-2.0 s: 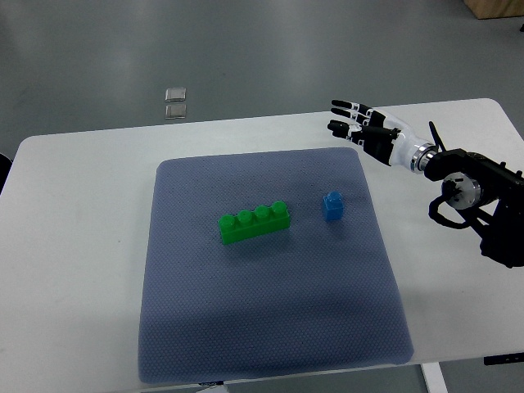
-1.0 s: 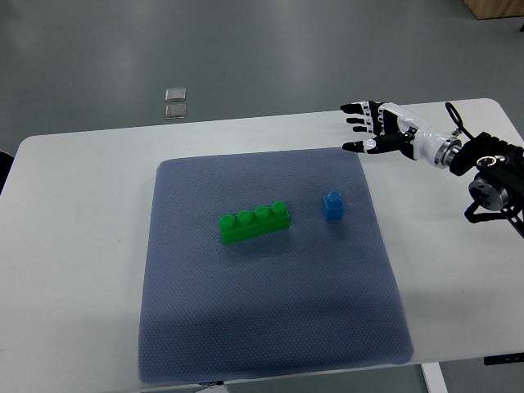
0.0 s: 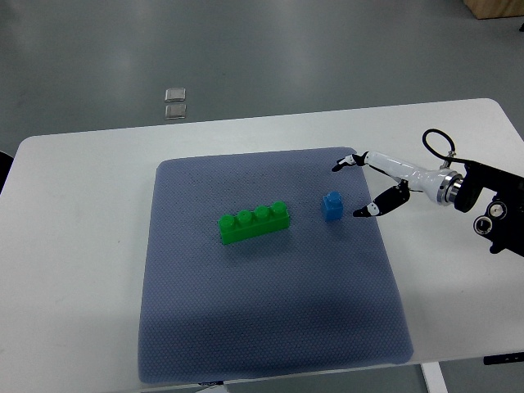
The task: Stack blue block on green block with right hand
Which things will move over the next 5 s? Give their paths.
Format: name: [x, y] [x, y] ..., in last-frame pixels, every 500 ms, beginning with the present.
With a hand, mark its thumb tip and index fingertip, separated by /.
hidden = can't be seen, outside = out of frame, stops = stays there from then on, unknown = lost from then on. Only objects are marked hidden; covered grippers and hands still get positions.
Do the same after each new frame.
small blue block: [332, 206] [332, 206] [332, 206] [332, 206] [332, 206] [332, 207] [334, 206] [309, 186] [274, 189] [267, 193] [265, 195]
right robot hand: [353, 214]/[332, 170] [339, 217]/[319, 176] [331, 220]/[310, 187] [338, 216]/[316, 184] [337, 215]/[314, 188] [334, 217]/[312, 192] [333, 214]/[313, 192] [308, 195]/[287, 172] [275, 199]/[250, 177] [267, 202]/[242, 181] [265, 204]/[241, 184]

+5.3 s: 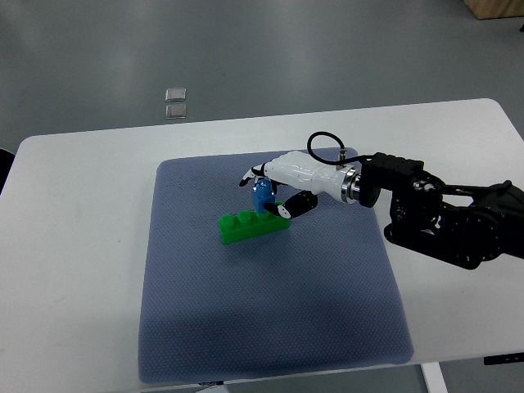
small blue block: [264, 196] [263, 201] [261, 204] [263, 208] stops
right robot hand: [264, 205]/[240, 185] [263, 210]/[238, 189] [260, 213]/[237, 193] [263, 217]/[238, 196] [265, 217]/[241, 196] [267, 217]/[243, 196] [266, 218]/[243, 198] [268, 220]/[244, 198] [278, 233]/[242, 198] [276, 213]/[242, 174] [287, 151]/[275, 103]

